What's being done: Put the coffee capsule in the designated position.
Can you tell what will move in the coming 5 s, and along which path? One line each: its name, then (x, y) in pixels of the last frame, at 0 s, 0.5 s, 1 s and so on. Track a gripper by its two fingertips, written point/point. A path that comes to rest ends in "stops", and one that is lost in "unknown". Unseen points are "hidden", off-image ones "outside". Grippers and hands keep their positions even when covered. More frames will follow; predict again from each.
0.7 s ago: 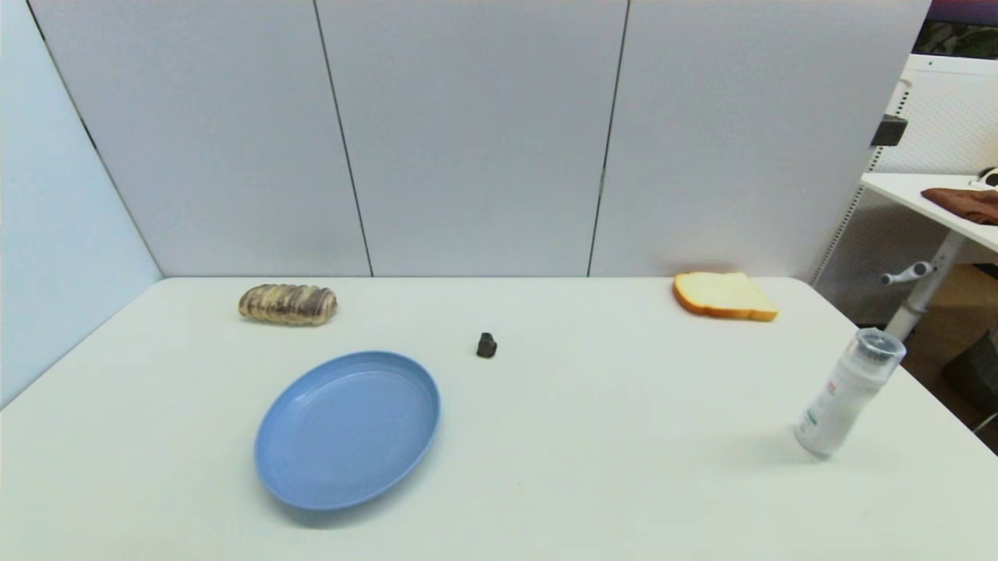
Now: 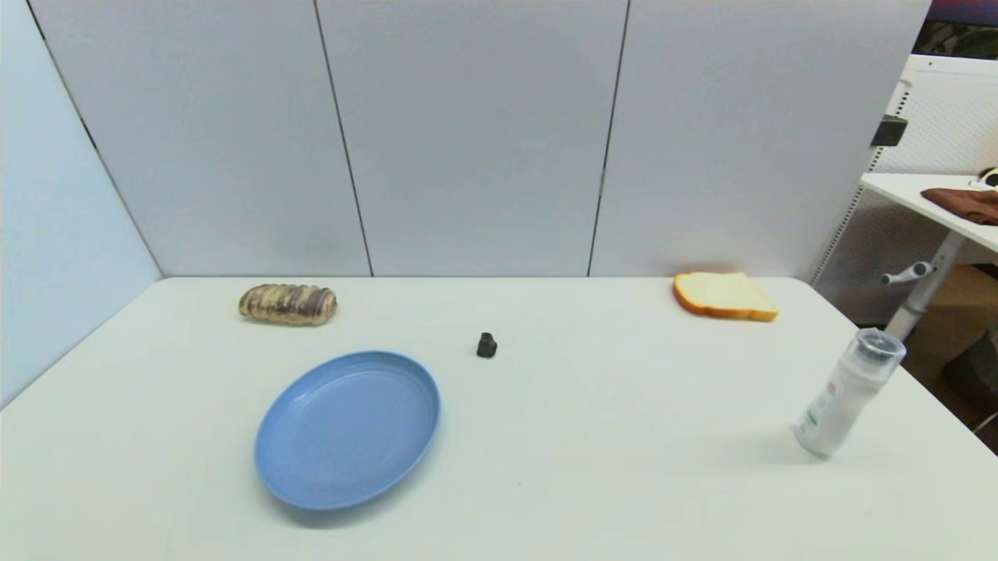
robot's left gripper: outside (14, 346)/(132, 364) (324, 257)/(391, 292) (432, 295)/(485, 328) (441, 313)/(492, 344) (451, 322)/(501, 353) (455, 322)/(504, 353) (472, 333)/(485, 341) (475, 334)/(482, 339) (459, 310)/(466, 315) (406, 292)/(414, 296)

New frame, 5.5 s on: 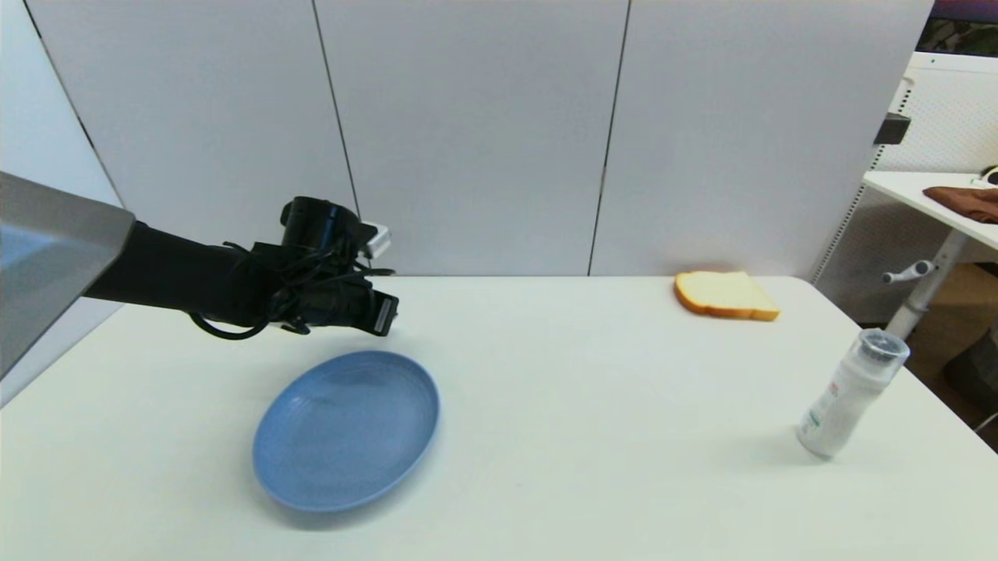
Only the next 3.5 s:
robot's left gripper: (382, 308)/(390, 311) (379, 313)/(391, 318) (366, 302)/(404, 317) (307, 263)/(366, 283) (165, 333)/(251, 364) outside/(121, 523) outside outside

